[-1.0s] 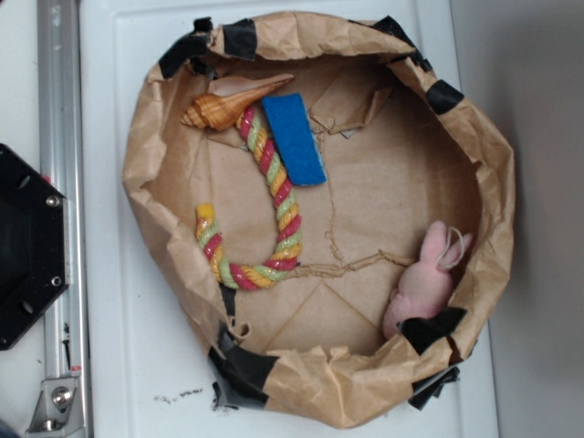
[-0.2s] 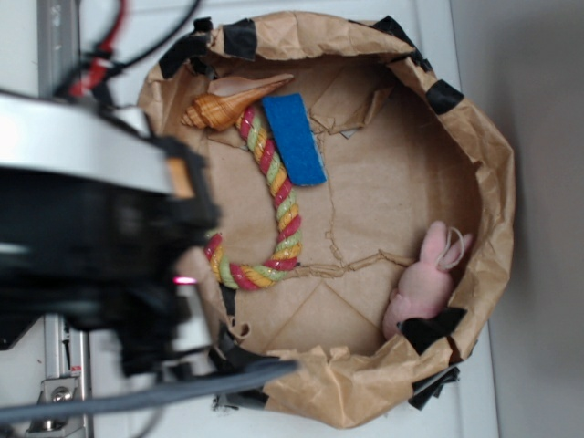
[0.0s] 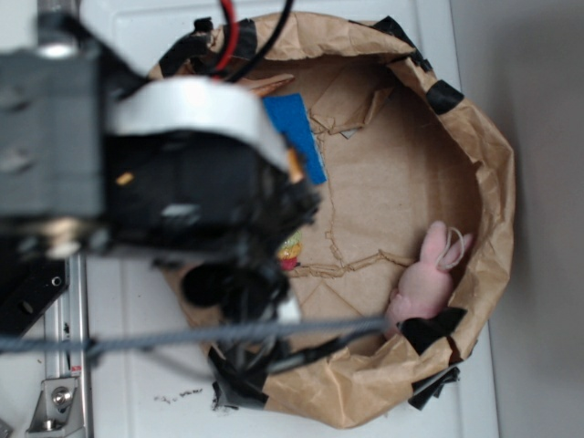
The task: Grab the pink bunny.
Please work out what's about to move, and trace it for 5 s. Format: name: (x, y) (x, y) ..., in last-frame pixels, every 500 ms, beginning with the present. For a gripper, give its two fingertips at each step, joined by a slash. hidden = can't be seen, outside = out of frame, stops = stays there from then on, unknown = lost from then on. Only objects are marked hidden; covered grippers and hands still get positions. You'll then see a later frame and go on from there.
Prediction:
pink plush bunny: (424, 287) (424, 287) (424, 287) (412, 297) (358, 288) (357, 288) (357, 288) (362, 294) (363, 296) (340, 296) (325, 297)
multicolored twisted rope: (257, 208) (257, 208) (257, 208) (257, 209) (254, 212) (246, 214) (246, 214) (246, 214) (246, 214) (246, 212) (244, 208)
black robot gripper: (260, 274)/(269, 196) (327, 270)/(342, 203) (394, 266)/(415, 210) (424, 296)/(442, 247) (324, 294)/(345, 248) (285, 246)/(305, 192) (418, 254)/(447, 201) (349, 299)/(409, 258) (328, 310)/(397, 266) (299, 297)/(361, 268) (289, 276)/(345, 245)

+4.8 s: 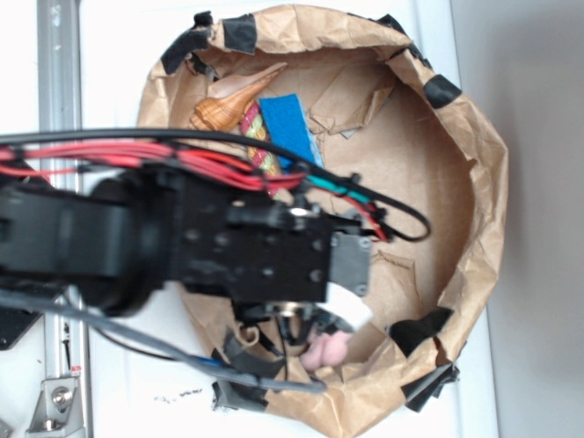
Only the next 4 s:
pink plush bunny: (324, 297) (326, 297) (328, 297) (321, 303) (318, 305) (323, 302) (339, 300) (349, 263) (366, 210)
black robot gripper: (278, 290)/(336, 265) (304, 256)/(359, 216) (336, 237)/(394, 190) (304, 274)/(371, 232) (281, 300)/(356, 262) (279, 306)/(355, 272) (306, 306)/(360, 276) (327, 275)/(360, 244) (349, 231)/(374, 193)

